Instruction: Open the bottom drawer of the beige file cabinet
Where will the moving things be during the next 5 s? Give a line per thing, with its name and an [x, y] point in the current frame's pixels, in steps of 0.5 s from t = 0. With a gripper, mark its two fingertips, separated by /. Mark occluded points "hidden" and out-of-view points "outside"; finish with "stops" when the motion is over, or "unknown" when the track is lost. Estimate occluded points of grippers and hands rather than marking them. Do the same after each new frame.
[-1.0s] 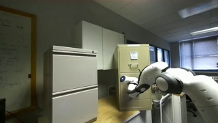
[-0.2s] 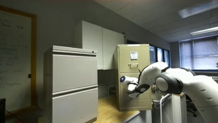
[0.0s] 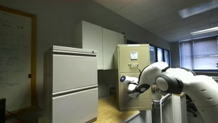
beige file cabinet drawer: [135, 86] [135, 86] [135, 86] [135, 86] [135, 86] [136, 87] [136, 87] [137, 88] [137, 89] [138, 89] [139, 90]
gripper: [137, 93]/[137, 94] [136, 94]/[136, 94] [136, 94]/[136, 94] [136, 94]/[136, 94] [135, 93]/[135, 93] [138, 92]/[138, 92] [139, 93]/[139, 93] [140, 94]/[140, 95] [141, 95]/[140, 96] [142, 97]/[141, 97] [142, 97]/[142, 98]

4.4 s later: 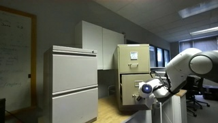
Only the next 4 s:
beige file cabinet drawer: [138, 89] [139, 90] [139, 91] [140, 91] [140, 92] [141, 92] stops

